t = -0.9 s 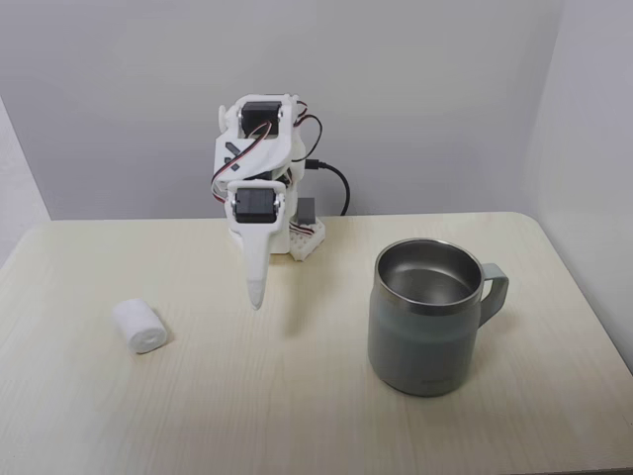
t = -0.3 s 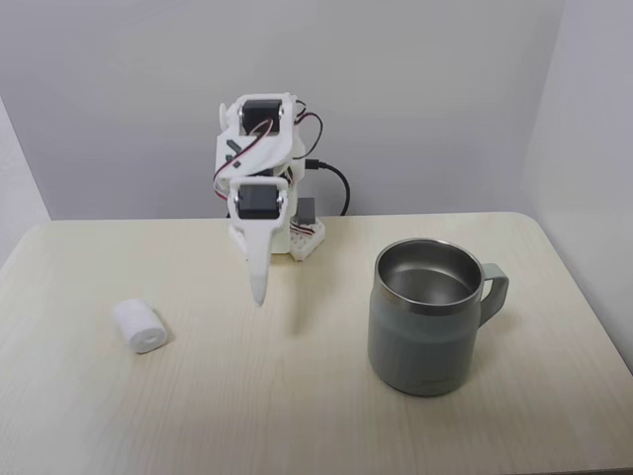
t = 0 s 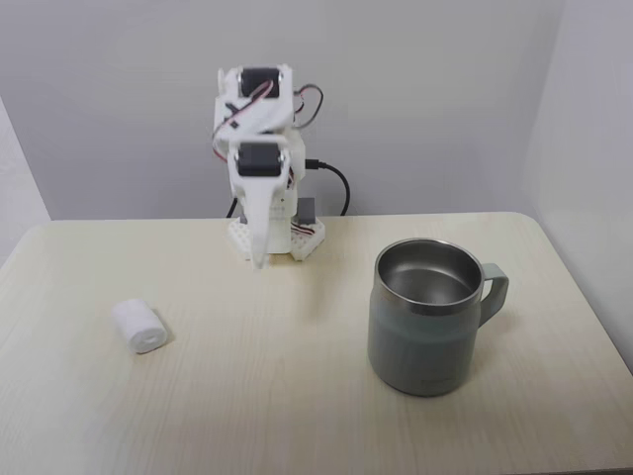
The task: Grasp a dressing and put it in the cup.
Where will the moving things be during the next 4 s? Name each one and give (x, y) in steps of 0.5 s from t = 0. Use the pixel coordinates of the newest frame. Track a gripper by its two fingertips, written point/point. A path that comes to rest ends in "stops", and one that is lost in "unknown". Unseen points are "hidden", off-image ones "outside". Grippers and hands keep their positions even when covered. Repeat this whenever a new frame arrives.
white gauze roll: (139, 326) (139, 326) (139, 326) (140, 326) (141, 324) (139, 316) (185, 294) (300, 251) (420, 244)
white robot gripper: (259, 267)/(260, 260) (181, 262)/(202, 250) (110, 292)/(155, 264) (95, 342)/(139, 302) (112, 344)/(144, 310) (120, 331)/(142, 304) (174, 303)/(184, 284) (297, 254)/(294, 240) (425, 245)/(406, 239)

